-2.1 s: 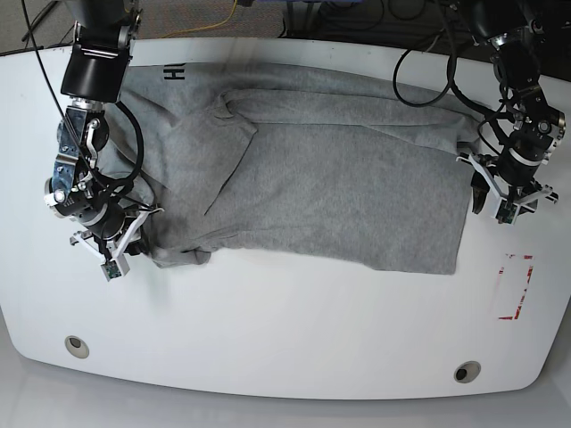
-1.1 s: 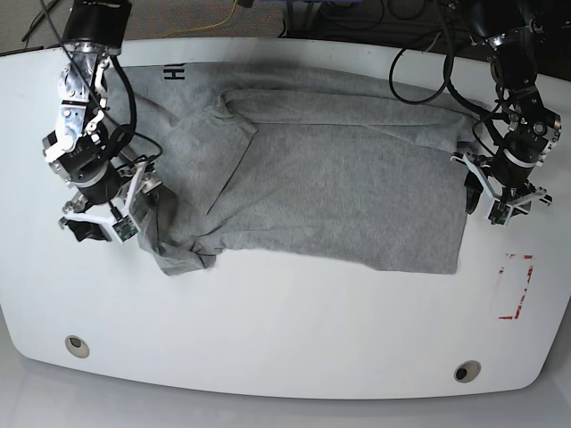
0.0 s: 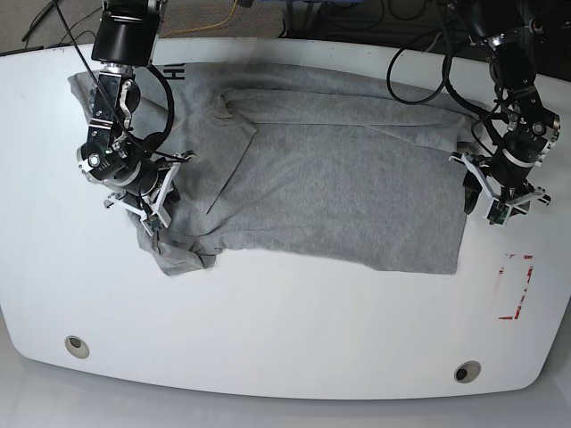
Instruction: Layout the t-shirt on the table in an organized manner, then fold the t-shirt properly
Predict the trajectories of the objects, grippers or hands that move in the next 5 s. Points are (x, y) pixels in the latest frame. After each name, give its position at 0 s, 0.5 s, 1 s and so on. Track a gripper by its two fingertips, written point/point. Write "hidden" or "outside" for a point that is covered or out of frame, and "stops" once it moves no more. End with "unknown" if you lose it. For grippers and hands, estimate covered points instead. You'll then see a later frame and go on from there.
robot's right gripper: (174, 201)/(174, 201) (146, 221)/(146, 221) (114, 263)/(113, 263) (149, 269)/(141, 273) (183, 290)/(149, 301) (190, 288)/(159, 293) (186, 266)/(155, 272) (174, 258)/(157, 262) (168, 266)/(163, 267) (162, 281)/(161, 281) (163, 287)/(162, 287)

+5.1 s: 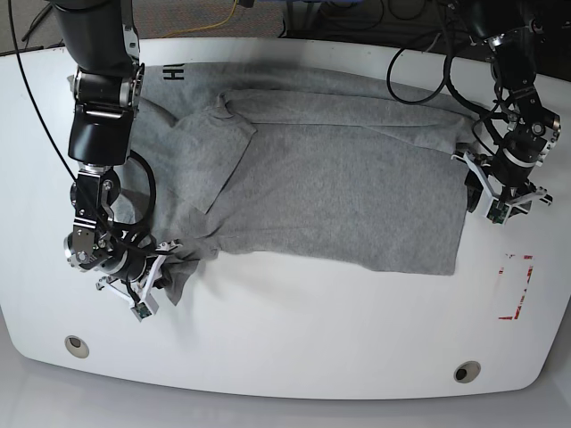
grey t-shirt: (281, 168) (281, 168) (281, 168) (281, 168) (281, 168) (281, 168) (281, 168) (281, 168) (280, 168) (272, 174) (267, 179)
robot's left gripper: (492, 224)/(472, 214) (493, 224)/(472, 214) (492, 223)/(472, 214) (491, 224)/(471, 214) (491, 224)/(471, 214) (491, 224)/(471, 215) (494, 235)/(473, 226) (498, 254)/(477, 245) (495, 249)/(475, 241) (492, 263)/(472, 257) (489, 269)/(469, 262)
robot's right gripper: (166, 285)/(164, 285) (172, 293)/(157, 299) (134, 271)/(101, 286) (143, 218)/(111, 232) (152, 215)/(122, 228) (151, 217)/(132, 225) (154, 208)/(135, 216) (149, 210)/(140, 214) (143, 214)/(142, 214) (126, 224)/(124, 224) (122, 235)/(120, 236)

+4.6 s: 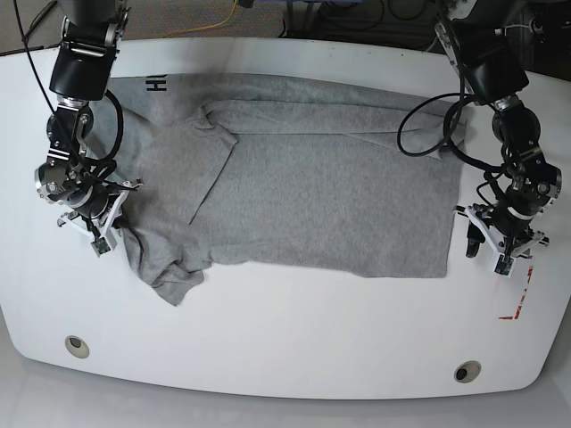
robot's left gripper: (491, 266)/(471, 259) (489, 269)/(470, 262) (489, 268)/(470, 261) (489, 267)/(469, 261) (489, 267)/(469, 261) (488, 266)/(469, 260) (489, 266)/(469, 260) (488, 266)/(469, 260) (489, 266)/(469, 260) (479, 267)/(460, 260) (470, 269)/(448, 263)
robot's right gripper: (124, 226)/(122, 226) (123, 236)/(119, 238) (127, 232)/(119, 235) (136, 234)/(116, 240) (142, 248)/(118, 254) (146, 245)/(129, 247) (142, 244)/(134, 245) (142, 249)/(128, 251) (136, 250)/(134, 250) (119, 251)/(116, 251) (119, 247)/(117, 248)

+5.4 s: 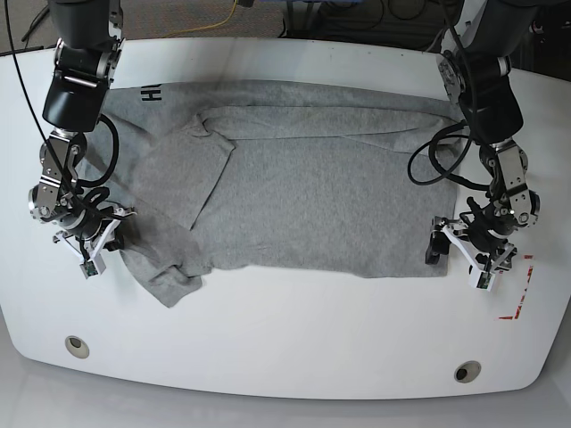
grey t-shirt: (265, 181) (265, 181) (265, 181) (265, 181) (265, 181) (265, 182) (265, 184) (265, 179) (266, 169) (266, 158) (266, 150)
robot's left gripper: (470, 276)/(431, 266) (451, 270)/(414, 265) (448, 272)/(413, 270) (431, 269)/(414, 267) (428, 267)/(422, 266) (426, 268)/(426, 268) (429, 284)/(428, 283) (432, 275)/(432, 275) (444, 250)/(443, 249) (448, 223)/(448, 223) (464, 213)/(463, 212)
robot's right gripper: (120, 249)/(117, 250) (120, 249)/(117, 250) (120, 249)/(117, 250) (120, 249)/(117, 250) (116, 250)/(113, 250) (115, 250)/(113, 250) (103, 261)/(101, 261) (93, 251)/(92, 252) (90, 223)/(88, 223) (83, 213)/(82, 213) (83, 193)/(82, 193)

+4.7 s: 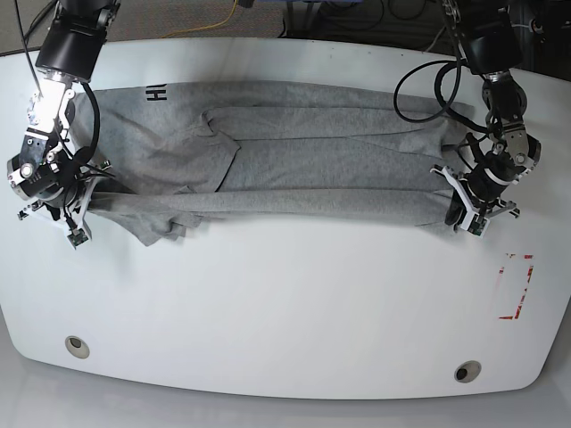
grey t-shirt: (266, 153) (266, 147) (267, 141) (268, 135) (286, 144) stops
robot's left gripper: (453, 226)/(452, 226) (467, 201)/(467, 201) (474, 184)/(465, 179) (507, 192)/(466, 169) (537, 242)/(491, 224) (527, 245)/(479, 228) (528, 226)/(482, 211) (513, 238)/(470, 228) (482, 242)/(442, 235) (472, 243)/(438, 237) (455, 239)/(453, 239)
robot's right gripper: (79, 208)/(78, 208) (86, 183)/(85, 184) (90, 167)/(89, 168) (110, 152)/(79, 172) (102, 200)/(67, 215) (121, 218)/(87, 228) (130, 212)/(96, 223) stops

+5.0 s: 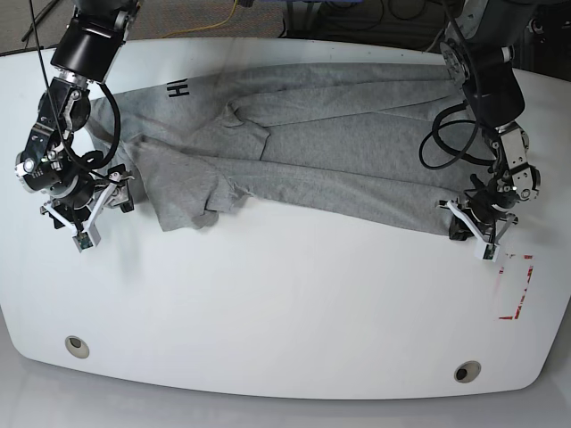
grey t-shirt: (290, 145) (292, 146) (291, 144) (286, 139) (283, 134) (312, 124) (315, 124) (316, 124) (322, 125) stops
robot's left gripper: (455, 239)/(453, 239) (465, 246)/(464, 246) (473, 222)/(472, 222) (477, 194)/(475, 193) (477, 159)/(476, 159) (512, 144)/(511, 144) (509, 135)/(504, 133) (529, 127)/(490, 111) outside/(541, 155) outside/(541, 181) (568, 145)/(525, 141)
robot's right gripper: (128, 212)/(94, 222) (128, 212)/(94, 222) (129, 211)/(95, 222) (128, 212)/(95, 222) (128, 211)/(95, 222) (129, 211)/(95, 222) (136, 211)/(102, 221) (135, 211)/(102, 222) (146, 229)/(111, 238) (184, 247)/(149, 264) (202, 229)/(168, 249)

